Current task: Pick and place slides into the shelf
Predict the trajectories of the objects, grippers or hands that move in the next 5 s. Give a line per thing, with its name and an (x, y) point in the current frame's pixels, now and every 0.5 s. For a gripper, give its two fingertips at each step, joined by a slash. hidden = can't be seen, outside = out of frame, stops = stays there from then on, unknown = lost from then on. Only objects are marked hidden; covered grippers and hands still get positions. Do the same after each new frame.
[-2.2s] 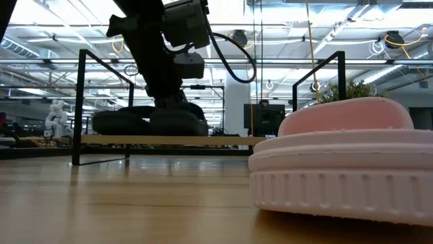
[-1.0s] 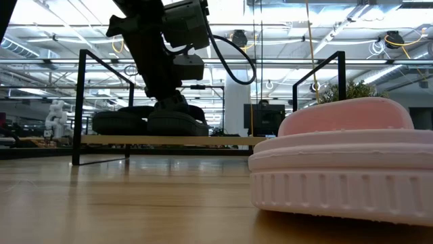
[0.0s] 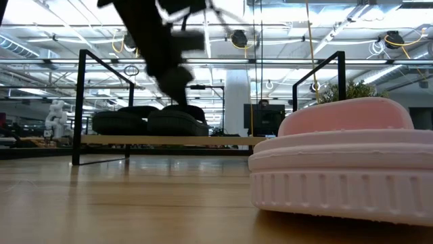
pink slide: (348, 165) (348, 165) (348, 164) (348, 164) (348, 163) (292, 131) (258, 15) (247, 29) (253, 81) (240, 114) (235, 121)
robot's left gripper: (182, 97)/(189, 107) (197, 33)/(192, 24) (275, 50)/(282, 47) (309, 91)/(327, 101) (303, 121)/(315, 131) (301, 120)/(302, 120) outside (228, 20)/(228, 20) (235, 72)/(235, 72) (225, 102)/(225, 102) (223, 107)/(223, 107)

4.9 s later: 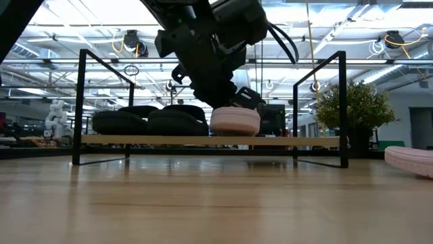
robot's left gripper: (224, 106)/(224, 106) (222, 111)/(222, 111) (221, 113)/(222, 114) (220, 113)/(226, 117) (222, 100)/(230, 104) (215, 15)/(222, 14) outside outside outside outside outside

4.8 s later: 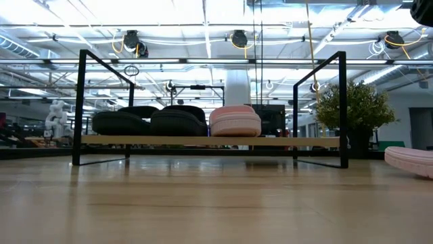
robot's left gripper: outside outside outside outside (200, 24)/(206, 24) (222, 25)/(230, 20) (224, 23)/(232, 17) (225, 24)/(232, 19) stops

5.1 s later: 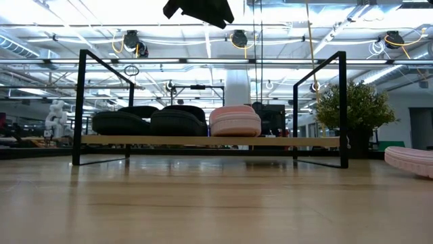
robot's left gripper: (226, 25)/(233, 20) (225, 23)/(232, 18) outside outside outside outside outside outside stops

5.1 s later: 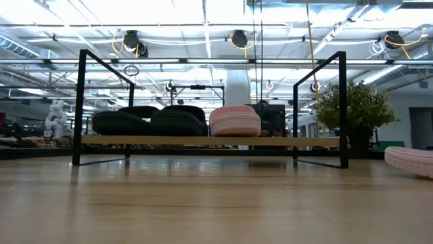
pink slide: (417, 161) (417, 161) (417, 161) (417, 161) (417, 161) (417, 161) (417, 161) (414, 159) (413, 158) (411, 156) (410, 155)

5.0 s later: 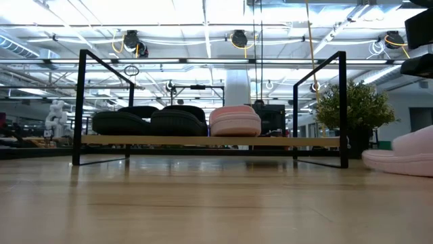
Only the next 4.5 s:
pink slide: (410, 155) (405, 153) (411, 153) (397, 69) (333, 12) (254, 8) (262, 24) (272, 37) (281, 46) (279, 68)
robot's right gripper: outside outside outside outside outside outside (255, 13)/(255, 13) (276, 28)/(276, 28) (283, 34)/(283, 34) (281, 54)/(281, 54)

